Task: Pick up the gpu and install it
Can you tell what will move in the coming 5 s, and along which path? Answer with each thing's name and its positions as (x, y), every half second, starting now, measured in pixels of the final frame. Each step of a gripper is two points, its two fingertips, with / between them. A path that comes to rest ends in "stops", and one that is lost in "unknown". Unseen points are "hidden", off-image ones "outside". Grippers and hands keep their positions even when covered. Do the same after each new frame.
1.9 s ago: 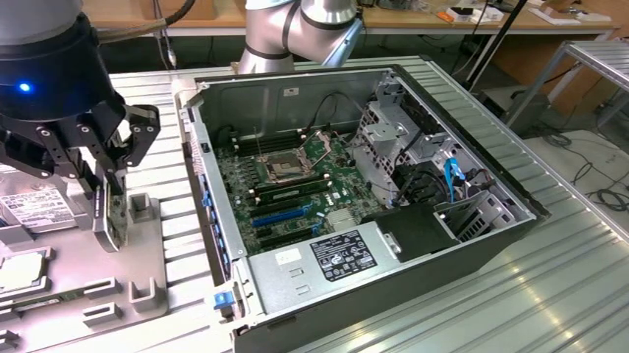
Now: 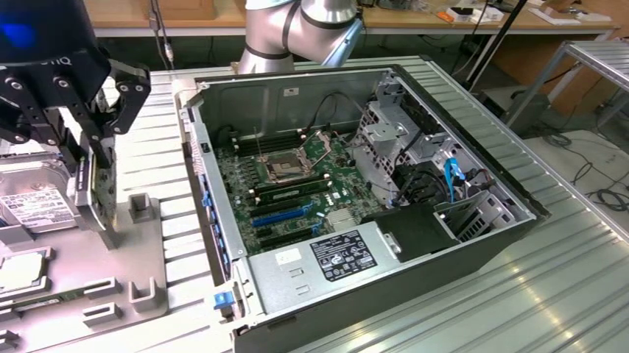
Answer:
graphics card with black fan: (94, 175) (100, 171) (106, 167) (112, 164) (122, 160) (138, 156) (154, 152) (170, 148) (186, 145) (204, 142) (227, 139)
gripper: (100, 157)/(79, 160) (97, 150)/(75, 152) (100, 148)/(78, 150) (117, 145)/(96, 148) (129, 144)/(109, 146) (148, 141)/(128, 144) (162, 139)/(142, 142) (182, 137)/(163, 139) (196, 135)/(178, 137) (214, 132)/(196, 134) (236, 129)/(219, 131)

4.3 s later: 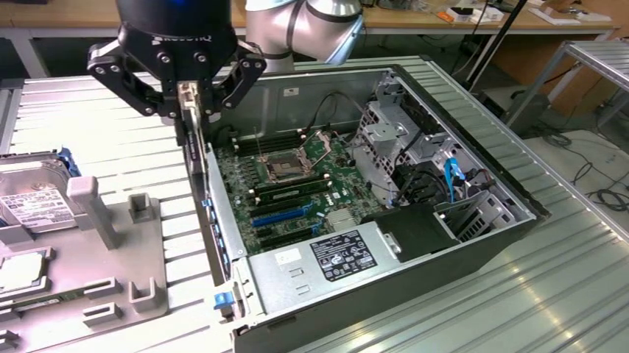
graphics card with black fan: (195, 143) (218, 140) (239, 138) (261, 136) (282, 133) (300, 131) (311, 130) (321, 129) stops
gripper: (206, 134)/(188, 135) (226, 131)/(209, 132) (246, 128)/(230, 130) (269, 125)/(254, 126) (289, 123)/(274, 124) (308, 120)/(294, 121) (327, 118)/(314, 118) stops

